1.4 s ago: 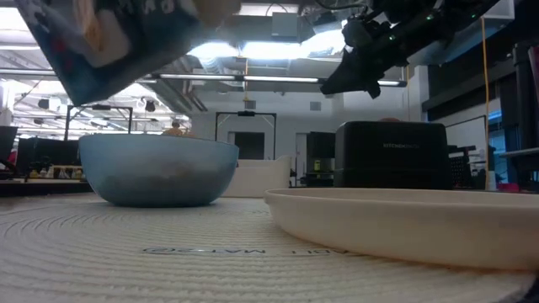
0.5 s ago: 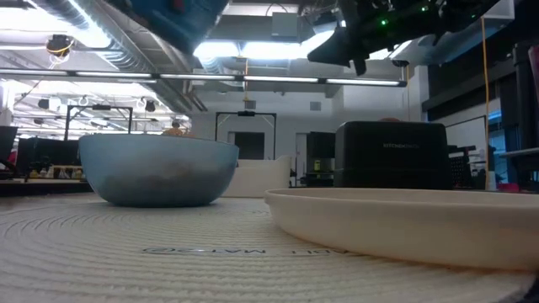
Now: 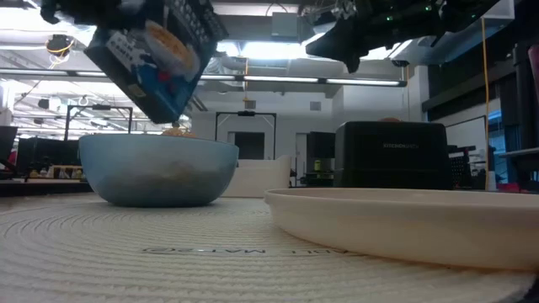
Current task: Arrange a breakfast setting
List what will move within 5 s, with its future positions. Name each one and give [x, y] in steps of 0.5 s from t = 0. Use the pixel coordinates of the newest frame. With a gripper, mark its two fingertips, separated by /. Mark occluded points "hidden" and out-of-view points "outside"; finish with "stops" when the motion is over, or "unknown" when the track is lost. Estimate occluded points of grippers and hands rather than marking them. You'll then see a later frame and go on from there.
blue cereal box: [157, 46] [156, 68] [154, 90] [152, 112] [158, 112] [157, 119] stops
robot's left gripper: [126, 24]/[129, 23] [141, 46]/[144, 47] [141, 76]/[145, 77] [131, 109]/[135, 109] [135, 130]/[139, 130] [128, 147]/[133, 147] [122, 148]/[135, 148] [112, 136]/[129, 131] [60, 106]/[80, 102] [68, 90]/[80, 85] [90, 76]/[100, 69]
robot's right gripper: [305, 48]/[306, 50] [306, 44]/[306, 46] [306, 41]/[306, 43] [306, 42]/[306, 43] [307, 44]/[307, 46] [307, 42]/[307, 43] [306, 38]/[305, 40] [299, 27]/[299, 29] [225, 53]/[225, 54] [197, 84]/[197, 84] [192, 100]/[193, 100]

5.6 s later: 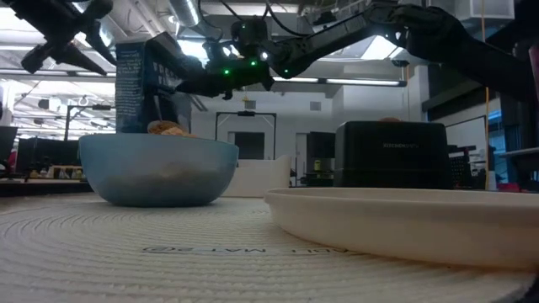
brown bagel half: [390, 138] [390, 138] [390, 138] [390, 138] [390, 138] [390, 138] [390, 138] [390, 138] [390, 138] [379, 100] [365, 52]
robot's left gripper: [106, 75]/[115, 67] [105, 78]/[114, 71] [107, 45]/[113, 35] outside outside outside outside outside stops
robot's right gripper: [180, 86]/[180, 86] [182, 95]/[182, 95] [216, 77]/[216, 77] [263, 30]/[263, 30] outside [346, 35]/[346, 35] [376, 74]/[376, 79] [385, 114]/[383, 116] [389, 122]/[387, 123] [386, 97]/[386, 97] [371, 29]/[370, 29]

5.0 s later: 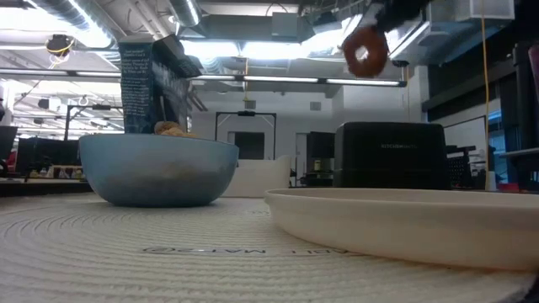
brown bagel half: [365, 52] [372, 0] [432, 0] [437, 47] [441, 94] [448, 124] [458, 127] [468, 131] [476, 153] [483, 179] [490, 205]
robot's right gripper: [371, 29]/[370, 29] outside outside [442, 11]/[438, 13] [454, 54]/[450, 55] [479, 64]/[470, 67] [499, 58]/[486, 62] [498, 56]/[460, 67] [520, 16]/[457, 41] [419, 1]/[385, 21] [262, 43]/[261, 46]

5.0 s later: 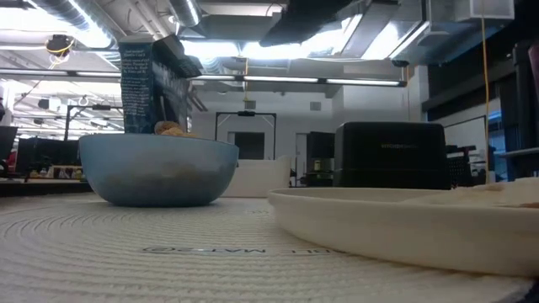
robot's right gripper: [262, 43]/[261, 46] [233, 90]/[235, 93] [210, 119]/[215, 121] [212, 140]/[219, 140] [216, 135]/[223, 135] [221, 152]/[222, 150] [216, 154]/[217, 151] [215, 165]/[217, 162] [211, 157]/[216, 155] [209, 153]/[215, 154] [215, 156]/[218, 158]

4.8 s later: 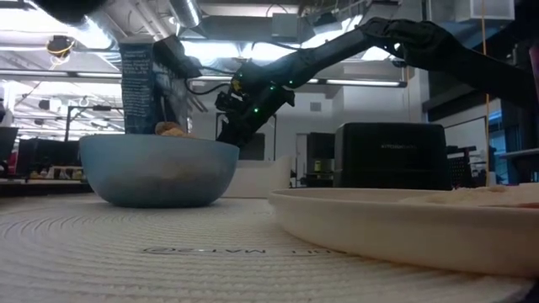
red and yellow apple: hidden hidden hidden hidden hidden hidden hidden hidden hidden [231, 145] [244, 131]
robot's right gripper: [210, 153]/[215, 155] [216, 158]/[219, 159] [216, 161]/[218, 160] [216, 160]/[217, 160] [212, 149]/[216, 150] [215, 161]/[219, 163] [217, 166]/[219, 167] [217, 166]/[218, 167] [216, 149]/[218, 148] [226, 142]/[224, 143] [238, 118]/[236, 124]

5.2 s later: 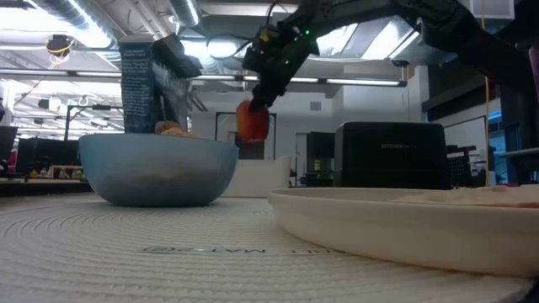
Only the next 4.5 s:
brown bagel half: [486, 208] [486, 208] [486, 208] [486, 208] [486, 208] [486, 208] [486, 208] [486, 208] [490, 208] [507, 210]
red and yellow apple: [253, 121] [280, 90] [296, 98] [329, 77] [331, 91] [331, 107] [330, 126] [333, 145] [344, 158] [364, 157]
cream plate: [440, 228] [440, 228] [440, 228] [440, 228] [440, 228] [440, 228] [440, 228] [440, 228] [443, 229] [458, 231]
robot's right gripper: [250, 109]/[247, 117] [278, 72]/[270, 93] [296, 79]/[280, 105] [324, 51]/[317, 84] [327, 38]/[311, 77] [341, 73]/[310, 105] [344, 92]/[305, 117] [347, 122]/[301, 141] [362, 130]/[310, 146] [394, 142]/[328, 162]

